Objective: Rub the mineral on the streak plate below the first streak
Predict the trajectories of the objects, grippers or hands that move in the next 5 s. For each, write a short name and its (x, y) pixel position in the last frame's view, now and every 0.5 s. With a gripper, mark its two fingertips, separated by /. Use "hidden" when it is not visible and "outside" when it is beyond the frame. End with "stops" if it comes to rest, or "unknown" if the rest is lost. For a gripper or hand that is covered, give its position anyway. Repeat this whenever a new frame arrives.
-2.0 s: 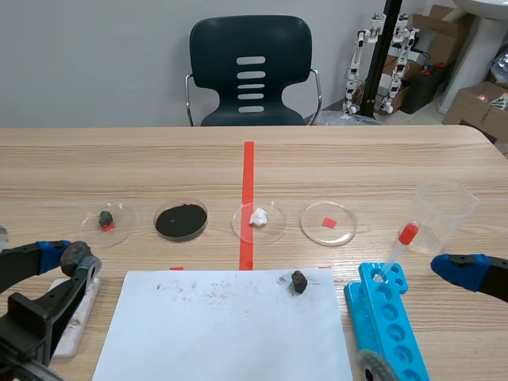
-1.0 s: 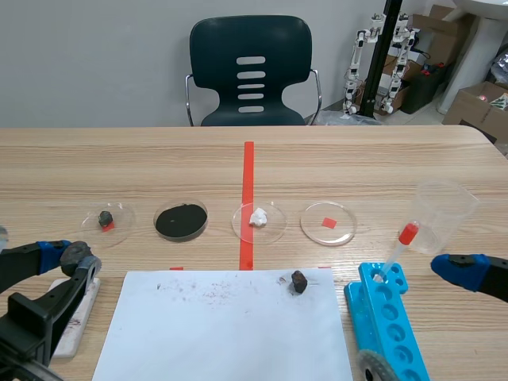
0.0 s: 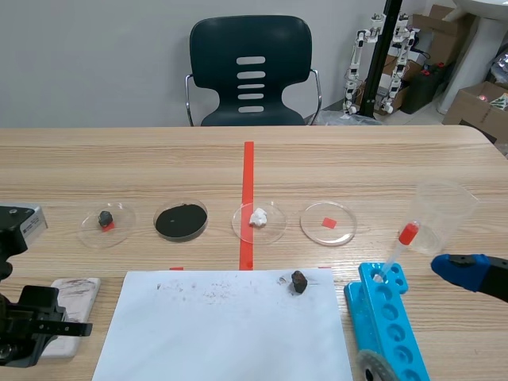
robot's left gripper: (39, 318)/(53, 318) (40, 319)/(53, 318) (52, 328)/(64, 327) (54, 326)/(66, 324) (44, 325)/(56, 324) (30, 326)/(43, 325) (31, 327)/(43, 325) (42, 325)/(54, 324) (57, 323)/(68, 321) (61, 323)/(72, 322) (35, 328)/(47, 327)

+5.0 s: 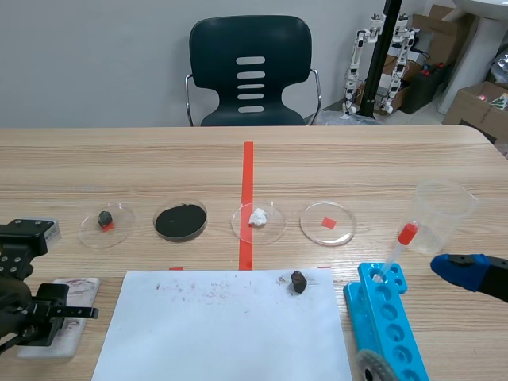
dark gray mineral: hidden hidden hidden hidden hidden hidden hidden hidden (87, 261) (115, 264) (113, 269)
robot's left gripper: (35, 328)/(47, 327) (44, 326)/(55, 325) (41, 327)/(53, 326) (45, 330)/(57, 329) (62, 335)/(73, 334) (25, 334)/(38, 334) (58, 333)/(70, 332) (69, 318)/(80, 318) (67, 255)/(80, 257) (110, 253)/(123, 259) (109, 264)/(122, 272)

